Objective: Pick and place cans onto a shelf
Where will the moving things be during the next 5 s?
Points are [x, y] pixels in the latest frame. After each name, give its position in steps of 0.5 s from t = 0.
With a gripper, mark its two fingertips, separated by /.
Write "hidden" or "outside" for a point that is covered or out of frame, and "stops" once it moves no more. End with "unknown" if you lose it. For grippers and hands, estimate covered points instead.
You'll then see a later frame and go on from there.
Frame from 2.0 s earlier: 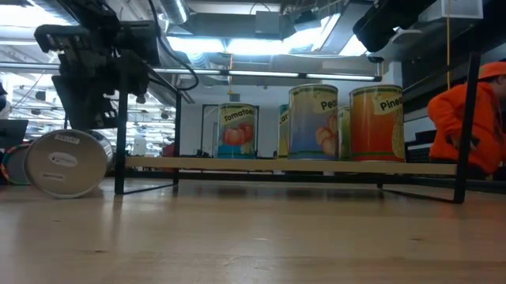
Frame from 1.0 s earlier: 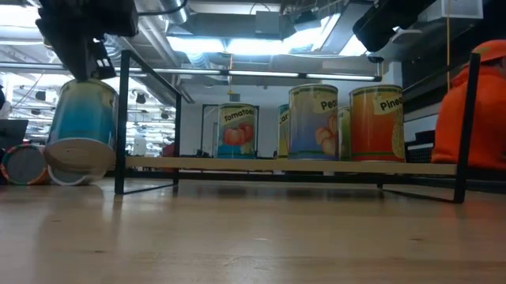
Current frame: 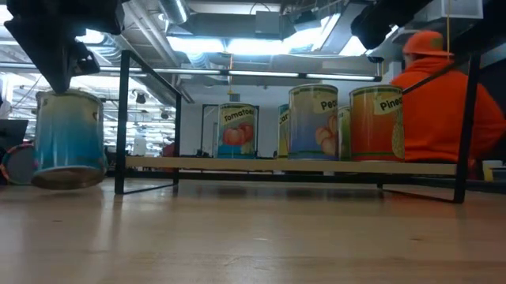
blue cherries can: [70, 140] [74, 146] [73, 148] [72, 150] [70, 151] [71, 151] [74, 151] [77, 151] [80, 151] [32, 130] [98, 95]
robot's left gripper: [61, 93]/[61, 93] [65, 104]/[65, 104] [62, 105]/[58, 102] [77, 104]/[72, 99] [89, 106]/[84, 102] [80, 114]/[79, 113] [96, 113]/[92, 112] [103, 129]/[95, 128] [91, 130]/[91, 130] [61, 105]/[61, 105] outside
robot's right gripper: [358, 32]/[354, 36] [355, 29]/[351, 33] [355, 29]/[351, 33] [355, 29]/[351, 33] [355, 29]/[351, 33] [355, 29]/[351, 33] [355, 29]/[351, 33] [356, 37]/[352, 41] [352, 36]/[348, 40] [345, 28]/[342, 32] [345, 28]/[342, 32]

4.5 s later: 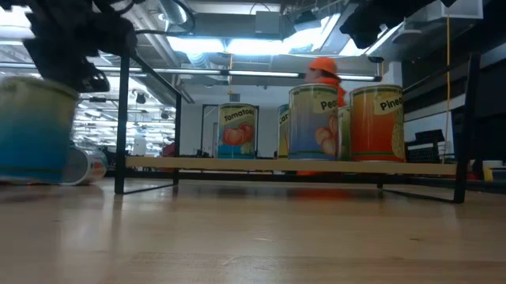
blue cherries can: [32, 130] [98, 95] [163, 60] [229, 25] [221, 49] [213, 72] [206, 80] [206, 86] [208, 101] [206, 117] [205, 128]
tomatoes can: [236, 131] [236, 131] [236, 131] [236, 131] [241, 131] [245, 131] [247, 131] stops
robot's left gripper: [61, 105]/[61, 105] outside outside [209, 16]/[209, 16] [194, 54]/[194, 54] [197, 70]/[197, 70] [193, 60]/[193, 60] [193, 67]/[193, 67] [197, 85]/[197, 85] [199, 96]/[199, 96] [199, 101]/[199, 101]
robot's right gripper: [345, 28]/[342, 32] [345, 28]/[342, 32] [338, 17]/[334, 21] [332, 8]/[328, 11] [327, 14]/[323, 16] [324, 18]/[320, 21] stops

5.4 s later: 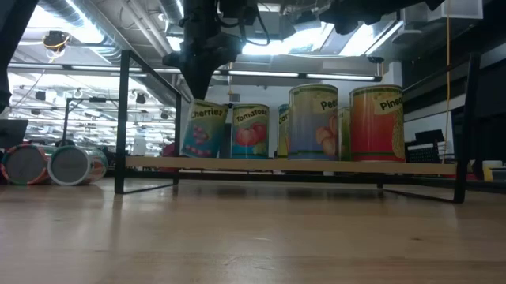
robot's left gripper: [199, 101]/[201, 101] [199, 102]/[203, 101] [201, 102]/[204, 101] [209, 81]/[211, 80] [205, 40]/[206, 37] [196, 41]/[199, 38] [138, 21]/[140, 15] [114, 94]/[116, 90] [105, 140]/[106, 134] [100, 155]/[102, 148] [88, 153]/[91, 146]

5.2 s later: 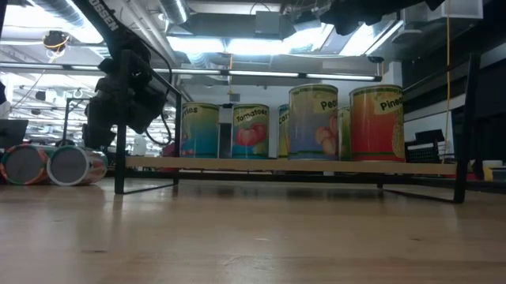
peas and carrots can: [77, 166] [73, 166] [62, 163] [52, 160] [79, 120] [116, 70] [158, 48] [203, 43] [218, 60] [209, 93] [198, 114]
short red and green can: [32, 164] [32, 164] [65, 164] [98, 165] [130, 166] [163, 167] [188, 167] [208, 168] [223, 168] [232, 168] [239, 169]
robot's left gripper: [87, 153]/[90, 146] [86, 152]/[86, 146] [86, 150]/[86, 150] [78, 146]/[78, 145] [81, 124]/[81, 124] [122, 64]/[122, 64] [182, 1]/[182, 1] [218, 6]/[218, 6] [222, 36]/[222, 35] [211, 68]/[211, 68] [199, 96]/[199, 96]

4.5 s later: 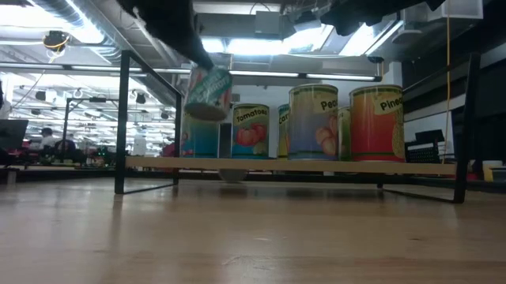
peas and carrots can: [209, 93] [198, 114] [192, 128] [192, 136] stops
short red and green can: [232, 168] [239, 169] [244, 169] stops
robot's left gripper: [211, 68]/[211, 68] [199, 96]/[199, 96] [195, 106]/[194, 106] [195, 106]/[193, 107] [195, 106]/[193, 107] [215, 81]/[213, 80] [219, 40]/[218, 37] [206, 11]/[207, 8] [188, 15]/[188, 13] [184, 22]/[185, 20] [184, 22]/[185, 20]
robot's right gripper: [325, 20]/[321, 22] [325, 20]/[321, 22] [325, 20]/[321, 22] [325, 20]/[321, 22] [325, 20]/[321, 22] [318, 14]/[314, 18] [306, 15]/[309, 24] [269, 46]/[275, 51] [255, 103]/[258, 103] [251, 133]/[254, 132] [248, 149]/[251, 147]

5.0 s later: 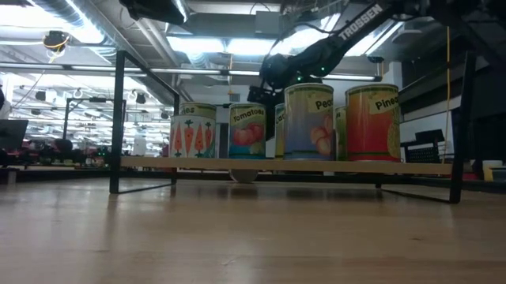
short red and green can: [244, 169] [236, 168] [229, 168] [225, 168] [224, 168] [222, 168] stops
robot's left gripper: [184, 22]/[185, 20] [184, 23]/[184, 21] [184, 23]/[184, 21] [184, 23]/[184, 21] [184, 23]/[184, 21] [184, 23]/[184, 21] [184, 23]/[184, 21] [184, 23]/[184, 21] [184, 23]/[185, 21] [184, 23]/[184, 21] [183, 53]/[185, 52]
robot's right gripper: [248, 149]/[251, 147] [244, 167]/[245, 160] [241, 166]/[241, 161] [237, 167]/[237, 164] [236, 165]/[235, 162] [234, 163]/[233, 161] [232, 161]/[232, 160] [237, 164]/[237, 164] [241, 162]/[241, 161] [239, 162]/[237, 156] [238, 161]/[236, 156]

